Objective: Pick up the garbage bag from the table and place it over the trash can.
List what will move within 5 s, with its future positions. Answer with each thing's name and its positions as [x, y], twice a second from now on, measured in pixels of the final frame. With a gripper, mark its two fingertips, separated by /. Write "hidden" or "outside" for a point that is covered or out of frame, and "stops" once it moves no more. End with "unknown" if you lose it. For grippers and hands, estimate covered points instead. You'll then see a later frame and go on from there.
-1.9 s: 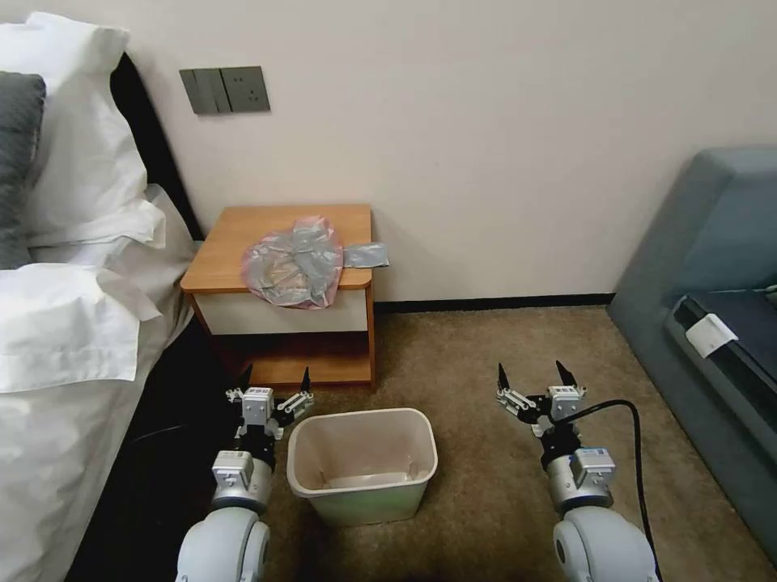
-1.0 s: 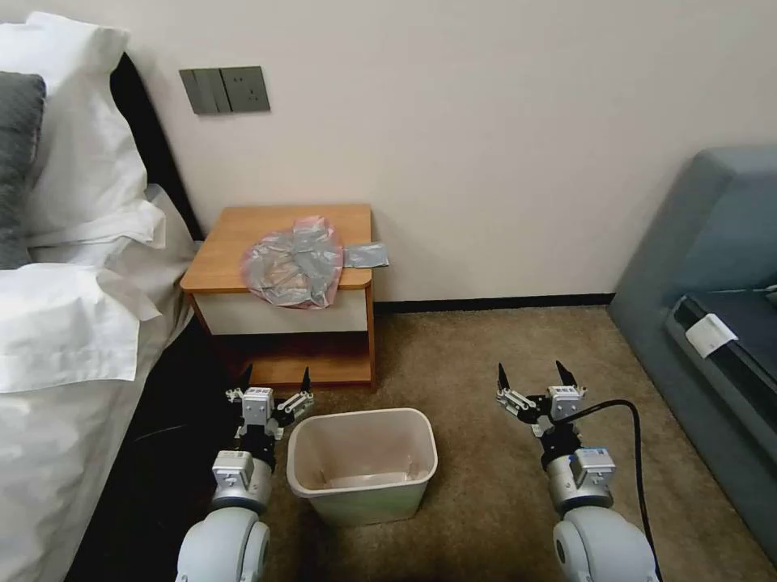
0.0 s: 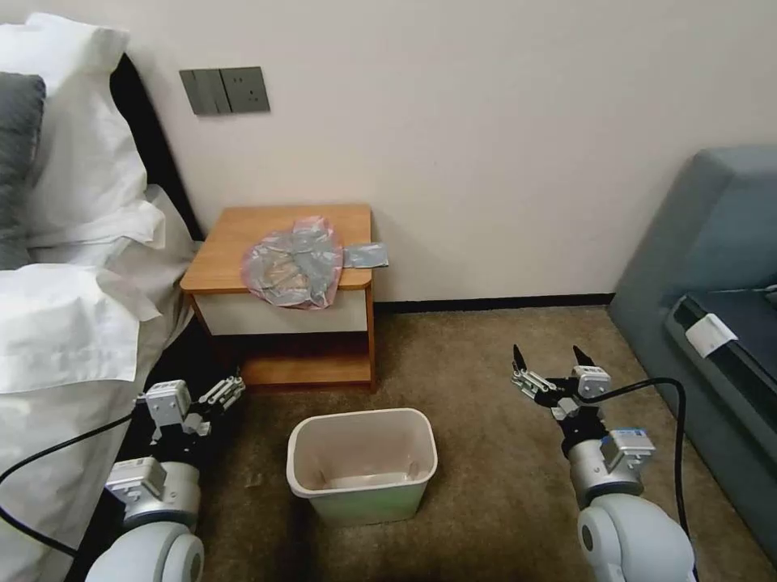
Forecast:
grey garbage bag with pink rim: [303, 262] [303, 262] [303, 262] [303, 262] [303, 262] [303, 262] [305, 267] [302, 304] [310, 378] [320, 433] [308, 459]
robot's left gripper: [170, 362]/[235, 351] [188, 358]/[251, 353] [171, 365]/[236, 356] [170, 363]/[237, 356] [169, 364]/[238, 357] [168, 363]/[238, 357] [171, 365]/[240, 359] [177, 360]/[245, 354] [174, 349]/[244, 344] [177, 353]/[246, 349] [183, 362]/[250, 358]
robot's right gripper: [575, 350]/[517, 348] [557, 347]/[507, 339] [465, 305]/[445, 277] [404, 287]/[394, 251] [385, 277]/[374, 242] [379, 267]/[371, 248] [379, 258]/[379, 257] [383, 287]/[383, 286] [369, 355]/[369, 355] [385, 393]/[385, 393] [386, 419]/[386, 418]

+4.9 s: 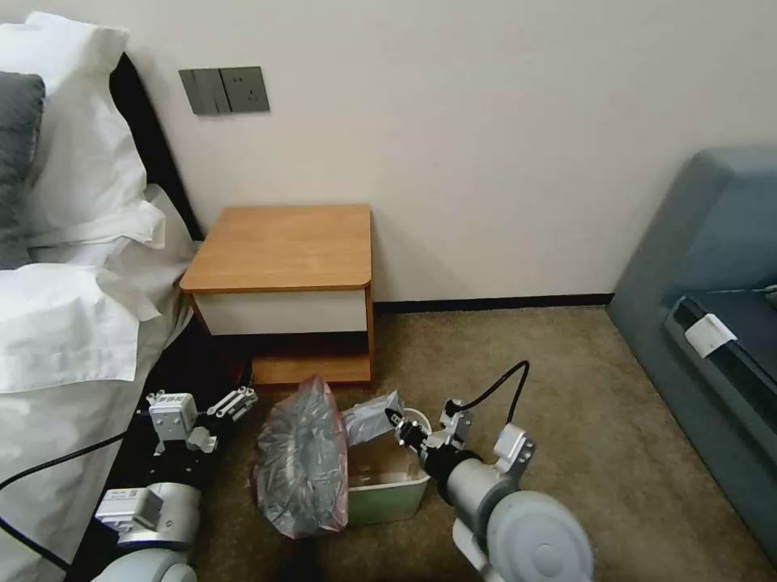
grey garbage bag with pink rim: [311, 458] [299, 462] [300, 461] [301, 459] [302, 458] [302, 458] [302, 458] [309, 458] [322, 457] [329, 458] [334, 459]
robot's left gripper: [183, 360]/[250, 356] [181, 366]/[247, 362] [186, 367]/[250, 363] [193, 371]/[257, 368] [223, 389]/[287, 388] [236, 418]/[296, 411] [244, 433]/[287, 425] [255, 437]/[285, 432] [268, 440]/[299, 436] [280, 442]/[310, 439] [290, 445]/[317, 441]
robot's right gripper: [388, 414]/[388, 414] [383, 432]/[382, 432] [408, 437]/[382, 427] [423, 430]/[378, 412] [450, 405]/[408, 382] [462, 408]/[421, 382] [463, 410]/[422, 385] [461, 413]/[421, 387] [463, 416]/[422, 390] [464, 420]/[423, 393] [470, 423]/[429, 396]

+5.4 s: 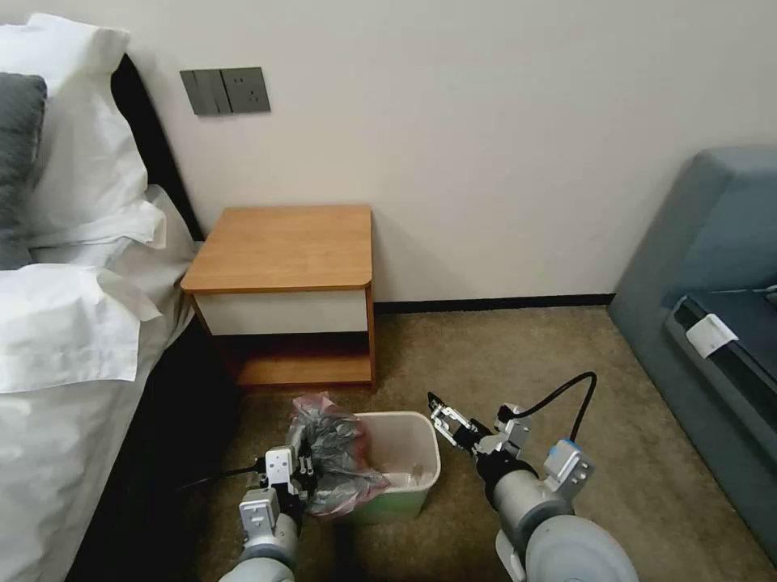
grey garbage bag with pink rim: [334, 460] [320, 435] [306, 410] [308, 412] [311, 415] [312, 417] [313, 418] [309, 418] [319, 410] [331, 395] [337, 388]
pale green trash can: [365, 468] [355, 436] [344, 405] [347, 408] [351, 410] [352, 411] [351, 412] [338, 407] [337, 405] [342, 402] [343, 398]
robot's left gripper: [298, 445]/[307, 443] [286, 421]/[290, 420] [268, 384]/[274, 384] [271, 382]/[276, 382] [274, 382]/[280, 382] [276, 382]/[282, 382] [275, 383]/[280, 383] [260, 382]/[265, 382] [260, 383]/[265, 383] [266, 378]/[271, 378] [266, 371]/[271, 370]
robot's right gripper: [473, 423]/[432, 396] [467, 394]/[423, 375] [397, 384]/[346, 395] [367, 385]/[316, 404] [359, 373]/[317, 386] [341, 373]/[327, 378] [335, 376]/[335, 376] [342, 377]/[342, 377] [373, 336]/[373, 336] [394, 313]/[394, 313] [419, 310]/[403, 314]

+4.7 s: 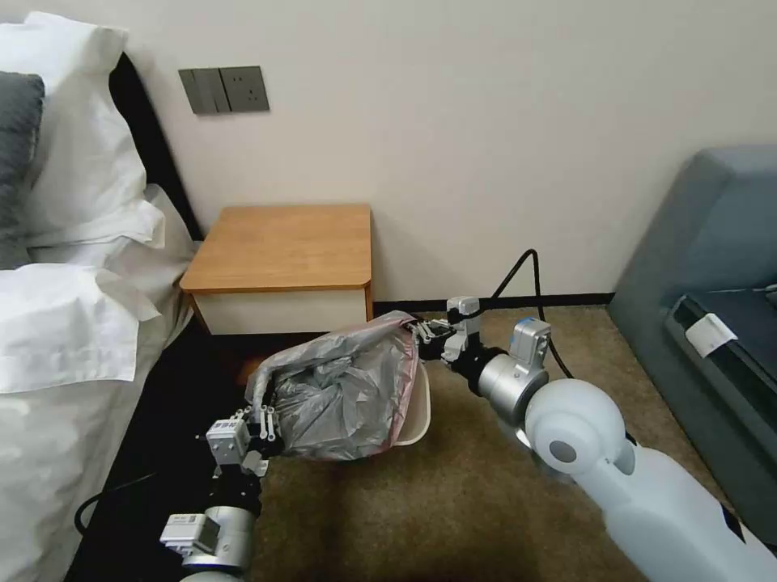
grey garbage bag with pink rim: [335, 389] [338, 387] [331, 383] [309, 363] [303, 348] [302, 343] [302, 344] [302, 349] [301, 354] [304, 359] [315, 366]
pale green trash can: [342, 400] [344, 397] [339, 389] [317, 363] [312, 349] [312, 344] [313, 343] [309, 342] [306, 341] [306, 342] [318, 347]
robot's left gripper: [267, 375]/[272, 374] [265, 366]/[270, 366] [258, 359]/[263, 358] [240, 352]/[245, 351] [234, 343]/[239, 341] [236, 342]/[240, 341] [237, 346]/[241, 345] [229, 349]/[233, 347] [228, 349]/[233, 347] [230, 348]/[234, 345] [247, 343]/[251, 342]
robot's right gripper: [400, 313]/[399, 313] [433, 313]/[408, 319] [469, 317]/[424, 321] [450, 347]/[406, 335] [383, 411]/[343, 392] [356, 400]/[323, 393] [348, 393]/[336, 391] [337, 414]/[337, 414] [347, 437]/[347, 437] [396, 413]/[379, 416] [413, 387]/[379, 396]

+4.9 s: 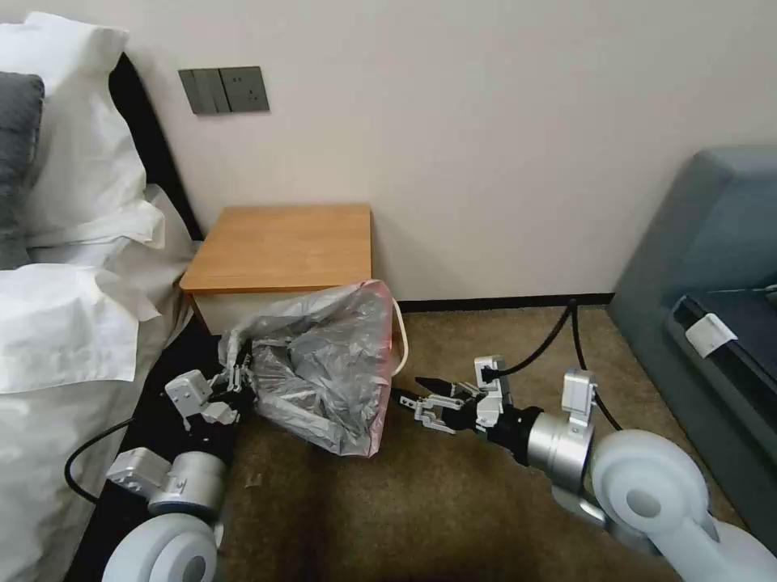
grey garbage bag with pink rim: [314, 365] [316, 369] [321, 371] [325, 373] [323, 368] [321, 354] [323, 342] [322, 342] [325, 342] stops
robot's right gripper: [419, 381]/[388, 391] [410, 401]/[381, 409] [399, 401]/[368, 407] [377, 399]/[366, 401] [370, 395]/[370, 395] [387, 362]/[387, 362] [409, 336]/[409, 336] [408, 357]/[408, 357] [417, 354]/[417, 354] [425, 363]/[422, 363] [448, 357]/[424, 362]

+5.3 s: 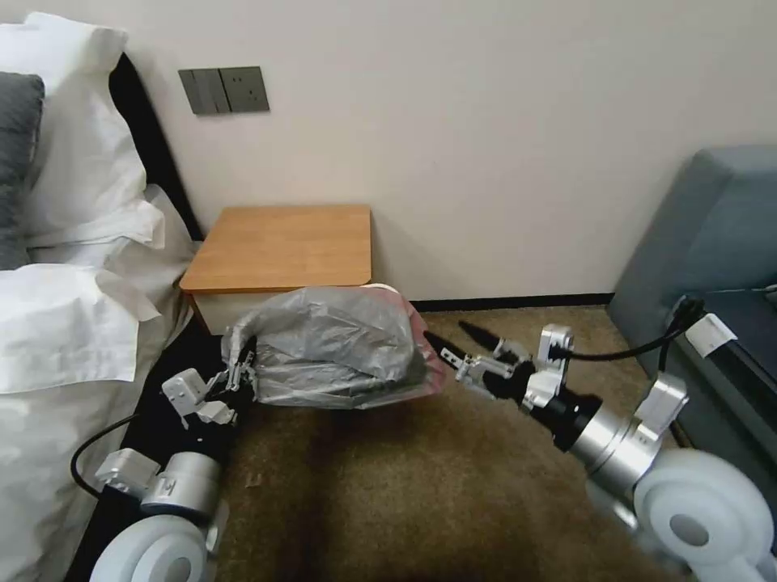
grey garbage bag with pink rim: [334, 348] [340, 359] [346, 361] [351, 367] [355, 373] [363, 375] [374, 375] [365, 364] [358, 357] stops
pale green trash can: [325, 342] [335, 354] [344, 359] [348, 364] [352, 370] [359, 374] [369, 378] [359, 369] [351, 363] stops
robot's left gripper: [250, 338]/[253, 336] [255, 328]/[260, 328] [262, 325]/[267, 325] [269, 327]/[274, 328] [274, 336]/[279, 336] [278, 335]/[283, 335] [291, 333]/[296, 334] [279, 335]/[284, 335] [272, 334]/[276, 334] stops
robot's right gripper: [466, 320]/[430, 332] [442, 289]/[401, 336] [422, 312]/[383, 371] [407, 316]/[384, 353] [403, 321]/[394, 336] [411, 313]/[411, 313] [433, 291]/[433, 291] [437, 293]/[437, 293] [440, 279]/[424, 270] [425, 314]/[397, 290] [416, 311]/[404, 303]

